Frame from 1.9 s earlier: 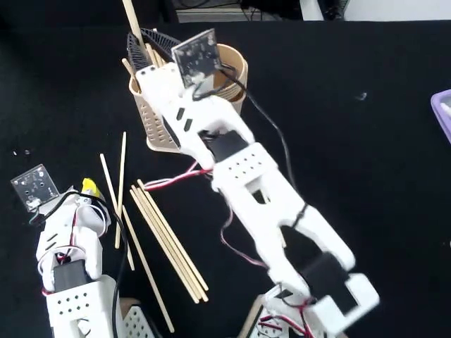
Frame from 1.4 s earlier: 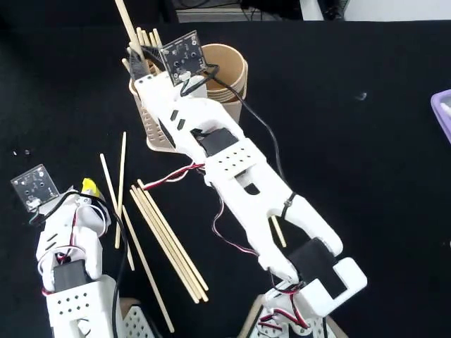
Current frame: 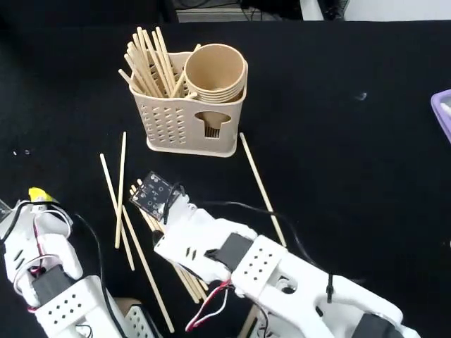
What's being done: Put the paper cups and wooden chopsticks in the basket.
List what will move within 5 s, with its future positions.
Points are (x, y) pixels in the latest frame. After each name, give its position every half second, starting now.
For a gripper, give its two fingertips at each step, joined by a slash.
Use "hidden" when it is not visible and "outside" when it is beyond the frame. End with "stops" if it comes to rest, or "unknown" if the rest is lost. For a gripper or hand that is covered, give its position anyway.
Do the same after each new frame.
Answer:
wooden chopstick: (121, 190) (121, 190) (121, 190) (121, 190) (117, 190) (118, 190) (118, 190) (88, 186) (75, 177) (66, 169) (65, 167)
wooden chopstick: (117, 212) (117, 212) (117, 212) (117, 212) (115, 213) (115, 213) (115, 213) (99, 219) (95, 220) stops
wooden chopstick: (147, 268) (147, 268) (147, 268) (147, 268) (147, 269) (147, 270) (147, 270) (152, 259) (161, 246) (170, 233) (171, 233)
wooden chopstick: (164, 246) (164, 246) (164, 246) (164, 246) (152, 263) (153, 263) (153, 263) (151, 263) (165, 247) (184, 227) (186, 223)
wooden chopstick: (166, 242) (166, 242) (166, 242) (166, 242) (156, 249) (156, 249) (155, 250) (155, 253) (169, 240) (187, 222) (189, 219)
left gripper: (27, 193)/(32, 189) (27, 193)/(32, 189) (30, 191)/(36, 187) (27, 196)/(33, 192) (25, 197)/(32, 193) (23, 198)/(29, 195) (13, 212)/(19, 207) stops
right gripper: (155, 232)/(163, 218) (151, 261)/(159, 244) (149, 272)/(159, 254) (145, 276)/(154, 257) (149, 264)/(158, 247) (146, 273)/(156, 255) (145, 273)/(154, 256) (151, 267)/(159, 252) (168, 253)/(177, 238) (187, 237)/(198, 222) (191, 231)/(199, 221)

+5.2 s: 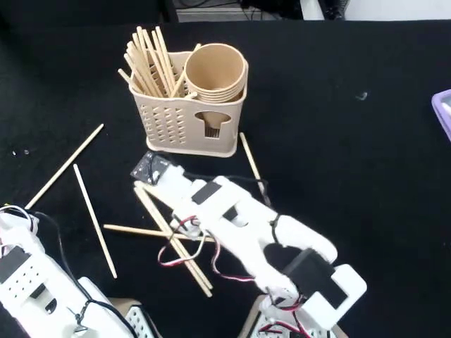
wooden chopstick: (185, 223) (187, 210) (181, 163) (159, 88) (147, 52) (147, 49) (149, 78) stops
wooden chopstick: (188, 218) (193, 210) (186, 163) (163, 87) (151, 50) (150, 46) (156, 73) stops
left gripper: (11, 214)/(17, 210) (11, 214)/(17, 210) (11, 211)/(17, 207) (11, 205)/(17, 201) (11, 201)/(17, 197) stops
right gripper: (192, 230)/(198, 223) (193, 218)/(200, 211) (176, 165)/(185, 157) (150, 90)/(164, 80) (136, 50)/(151, 40) (135, 42)/(148, 33) (145, 50)/(162, 37) (186, 94)/(205, 82) (244, 180)/(264, 171) (260, 204)/(278, 197) (261, 205)/(278, 199)

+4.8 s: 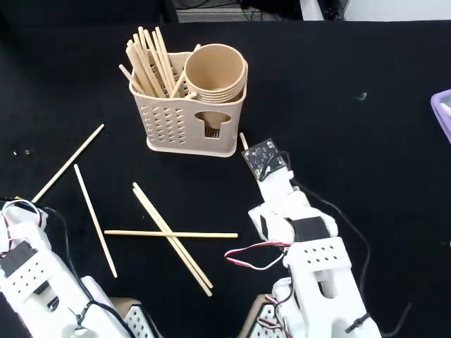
wooden chopstick: (263, 189) (263, 190) (262, 190) (278, 193) (293, 195) (294, 195) (294, 194) (306, 160) (283, 117) (199, 71) (145, 40)
right gripper: (260, 204)/(278, 197) (262, 207)/(278, 201) (264, 210)/(278, 205) (282, 211)/(297, 207) (300, 212)/(315, 209) (295, 201)/(307, 199) (290, 191)/(298, 188) (301, 156)/(310, 154) (278, 120)/(289, 115) (193, 77)/(205, 68) (139, 41)/(149, 33)

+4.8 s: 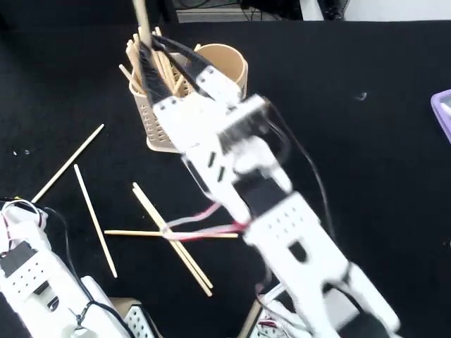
wooden chopstick: (65, 167) (65, 167) (65, 167) (65, 167) (65, 167) (65, 167) (65, 167) (65, 167) (65, 167) (46, 164) (32, 144)
wooden chopstick: (147, 41) (144, 40) (147, 62) (149, 79) stops
left gripper: (11, 201)/(17, 197) (11, 201)/(17, 197) (11, 201)/(18, 196) (23, 194)/(31, 191) (37, 180)/(52, 178) (37, 169)/(55, 167) (39, 167)/(56, 167) (48, 169)/(61, 172) (56, 171)/(66, 177) (42, 165)/(48, 169) (30, 143)/(36, 145)
right gripper: (141, 44)/(152, 35) (135, 37)/(145, 30) (134, 31)/(151, 20) (164, 104)/(184, 90) (192, 177)/(209, 165) (203, 209)/(218, 197) (207, 220)/(222, 208) stops

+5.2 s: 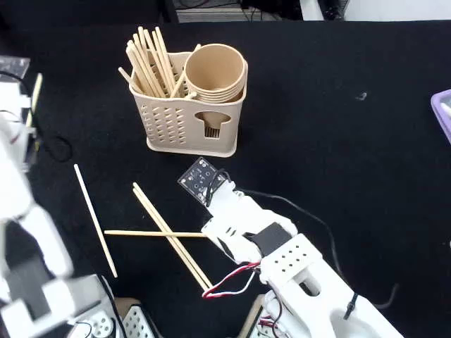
wooden chopstick: (27, 132) (71, 73) (127, 52) (143, 61) (148, 77) stops
wooden chopstick: (171, 234) (171, 234) (171, 234) (171, 234) (171, 234) (171, 234) (171, 234) (171, 235) (169, 244) (169, 247) (173, 242)
wooden chopstick: (172, 242) (172, 242) (172, 242) (172, 242) (172, 242) (172, 242) (172, 242) (171, 243) (167, 246) stops
left gripper: (26, 131)/(32, 132) (73, 84)/(82, 81) (126, 54)/(134, 53) (142, 54)/(154, 53) (150, 61)/(166, 60) (99, 105)/(116, 100) (64, 146)/(78, 139) (51, 172)/(61, 165) (47, 173)/(56, 167) stops
right gripper: (208, 221)/(223, 209) (209, 223)/(223, 211) (209, 223)/(223, 211) (209, 223)/(223, 211) (209, 223)/(223, 211) (201, 230)/(215, 216) (185, 239)/(197, 224) (167, 249)/(178, 232) (166, 253)/(175, 236) (165, 254)/(174, 237) (166, 250)/(175, 233)

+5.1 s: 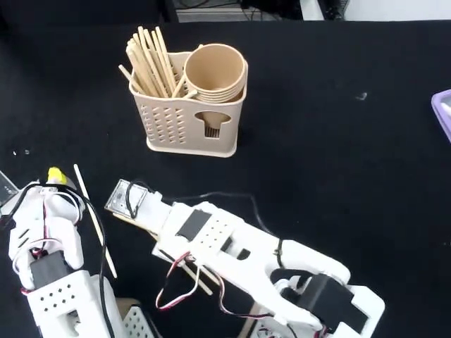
wooden chopstick: (173, 242) (173, 240) hidden (171, 241) (174, 246) (175, 246) (177, 236) (180, 200) (168, 154) (148, 100) (187, 186)
wooden chopstick: (164, 248) (163, 249) (163, 249) (161, 248) (168, 246) (169, 245) (172, 237) (178, 201) (170, 156) (152, 105) (137, 61)
wooden chopstick: (173, 239) (173, 242) hidden (171, 243) (175, 246) (176, 245) (179, 236) (184, 203) (174, 158) (155, 106) (139, 62)
right gripper: (166, 249)/(175, 232) (166, 254)/(175, 237) (162, 256)/(172, 238) (167, 258)/(175, 242) (173, 254)/(179, 242) (174, 252)/(179, 242) (173, 240)/(178, 232) (174, 203)/(181, 195) (161, 157)/(170, 149) (138, 104)/(149, 95) (119, 51)/(131, 43)

